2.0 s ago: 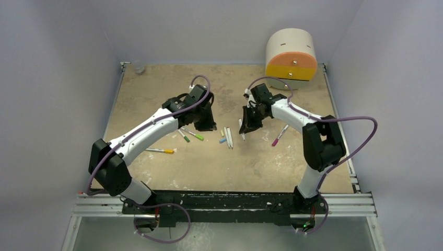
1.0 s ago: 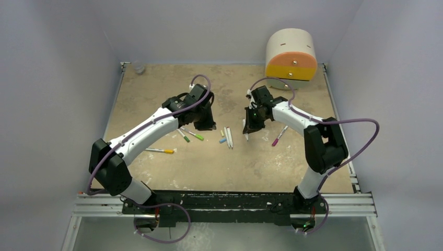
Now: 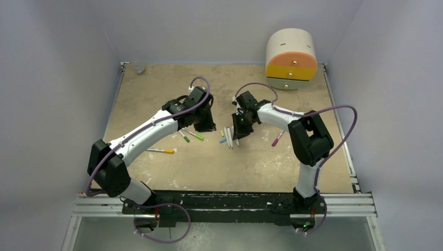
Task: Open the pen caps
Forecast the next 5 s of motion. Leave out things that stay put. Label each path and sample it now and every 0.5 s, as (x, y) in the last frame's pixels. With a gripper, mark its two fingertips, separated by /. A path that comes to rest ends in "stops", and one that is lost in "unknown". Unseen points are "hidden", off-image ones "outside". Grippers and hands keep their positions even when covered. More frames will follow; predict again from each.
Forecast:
white body of magenta pen: (281, 134) (281, 134) (281, 134) (281, 134) (281, 134) (281, 134) (281, 134) (281, 134) (270, 123) (247, 99) (240, 99)
magenta pen cap: (275, 142) (275, 142) (275, 142) (275, 142) (275, 142) (275, 142) (275, 142) (276, 143) (266, 134) (245, 113) (236, 113)
robot's left gripper: (213, 129)/(215, 129) (214, 129)/(215, 128) (217, 135)/(219, 135) (219, 134)/(221, 134) (217, 135)/(221, 135) (213, 118)/(225, 116) (209, 121)/(222, 120) (208, 122)/(222, 120) (218, 121)/(232, 119) (238, 114)/(248, 111) (238, 112)/(247, 109)
robot's right gripper: (234, 138)/(236, 138) (233, 138)/(236, 138) (238, 129)/(243, 129) (253, 132)/(258, 133) (254, 132)/(262, 133) (275, 128)/(284, 132) (279, 128)/(286, 132) (281, 134)/(282, 134) (275, 121)/(275, 121) (245, 100)/(245, 100) (238, 99)/(238, 99)

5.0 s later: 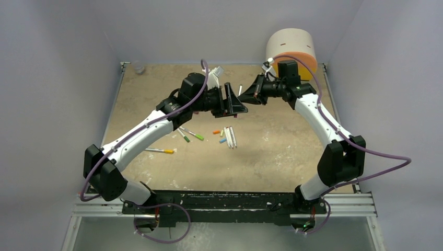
white body of magenta pen: (239, 98) (238, 96) (231, 92) (230, 89) (230, 89) (238, 66) (246, 78) (252, 117) (239, 132) (237, 136) (238, 137)
robot's left gripper: (237, 112)/(247, 110) (229, 113)/(240, 111) (231, 110)/(239, 109) (233, 110)/(234, 110) (233, 112)/(235, 111) (229, 124)/(230, 124) (218, 140)/(219, 140) (216, 137)/(218, 137) stops
robot's right gripper: (238, 99)/(238, 99) (237, 97)/(237, 97) (230, 93)/(230, 93) (228, 92)/(230, 95) (227, 96)/(227, 97) (234, 69)/(234, 69) (245, 76)/(245, 76) (252, 121)/(252, 121) (238, 131)/(238, 131) (236, 136)/(237, 136) (235, 136)/(238, 135)

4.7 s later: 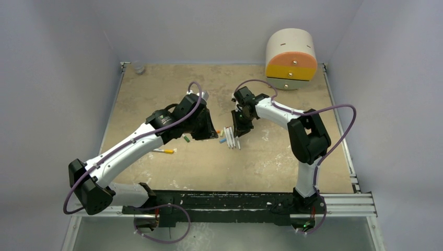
light green pen cap: hidden hidden (199, 137) (199, 137) (199, 137) (199, 137) (199, 137) (199, 137) (202, 138) (204, 135) (210, 134)
robot's left gripper: (216, 136)/(217, 136) (218, 137)/(220, 137) (218, 135)/(219, 135) (218, 139)/(220, 139) (217, 140)/(221, 140) (203, 127)/(213, 126) (193, 127)/(202, 123) (192, 135)/(200, 130) (197, 135)/(200, 134) (201, 133)/(202, 132) (210, 120)/(211, 120)
robot's right gripper: (235, 136)/(238, 135) (235, 137)/(238, 136) (239, 127)/(242, 127) (242, 132)/(245, 132) (243, 134)/(246, 134) (242, 134)/(245, 134) (242, 134)/(245, 134) (241, 137)/(244, 137) (240, 138)/(243, 138) (241, 139)/(244, 139) (228, 127)/(240, 129)

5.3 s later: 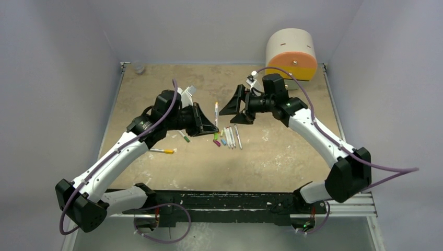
white body of light green pen: (217, 119) (222, 110) (223, 107) (223, 106) (222, 105) (222, 104) (221, 102) (221, 99) (227, 97) (238, 82) (246, 111)
light green pen cap: (216, 137) (222, 129) (224, 126) (224, 124) (222, 122) (221, 121) (220, 119) (220, 116) (221, 122) (211, 147) (206, 149)
robot's left gripper: (217, 130)/(218, 129) (224, 121)/(224, 121) (225, 119)/(225, 119) (224, 120)/(227, 118) (223, 119)/(226, 117) (222, 118)/(226, 116) (223, 115)/(225, 114) (224, 111)/(225, 110) (225, 121)/(226, 120) (215, 144)/(216, 143) (209, 147)/(210, 146)
robot's right gripper: (220, 113)/(230, 121) (219, 108)/(223, 113) (221, 112)/(221, 112) (221, 111)/(221, 111) (220, 109)/(220, 109) (219, 108)/(219, 109) (219, 105)/(219, 106) (218, 102)/(218, 102) (228, 97)/(228, 97) (234, 82)/(235, 83) (250, 117)/(250, 117)

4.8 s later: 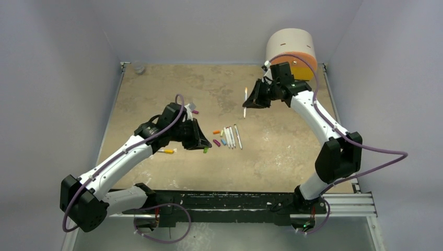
white body of light green pen: (245, 103) (248, 128) (245, 135) (244, 139) (251, 138) (260, 138) (268, 137) (273, 137) (276, 137) (274, 137) (272, 137)
light green pen cap: (206, 149) (206, 149) (206, 149) (206, 149) (206, 148) (206, 146) (206, 146) (206, 145) (207, 141) (208, 138) (204, 137)
robot's left gripper: (209, 146)/(211, 146) (209, 147)/(211, 146) (209, 147)/(211, 146) (209, 147)/(211, 146) (210, 145)/(211, 144) (210, 143)/(211, 143) (209, 144)/(210, 144) (208, 144)/(209, 143) (210, 139)/(211, 139) (211, 138)/(213, 137) (205, 135)/(206, 134)
robot's right gripper: (245, 105)/(245, 106) (249, 131)/(249, 131) (245, 137)/(246, 137) (241, 140)/(244, 139) (240, 141)/(244, 140) (259, 122)/(268, 123) (262, 133)/(271, 134) (261, 136)/(270, 137) (272, 129)/(282, 131) (282, 129)/(285, 130) (275, 136)/(277, 136)

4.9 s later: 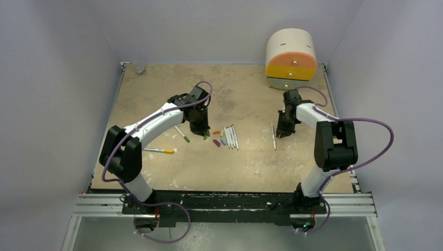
white body of light green pen: (274, 137) (254, 136) (241, 136) stops
light green pen cap: (206, 136) (198, 141) (200, 141) (206, 141) (210, 141) (212, 142) stops
robot's left gripper: (207, 135)/(208, 135) (198, 141)/(199, 141) (200, 142)/(201, 141) (207, 142)/(208, 142) (211, 142)/(213, 142) (212, 141)/(214, 141) (209, 133)/(217, 132) (187, 96)/(194, 91) (190, 108)/(195, 102) (190, 108)/(194, 102) (189, 112)/(194, 106)
robot's right gripper: (277, 136)/(280, 136) (263, 138)/(265, 138) (259, 130)/(263, 130) (253, 134)/(257, 134) (254, 134)/(258, 134) (254, 131)/(257, 132) (252, 131)/(256, 131) (251, 129)/(256, 129) (252, 130)/(256, 130) (252, 135)/(256, 135) (251, 136)/(255, 136)

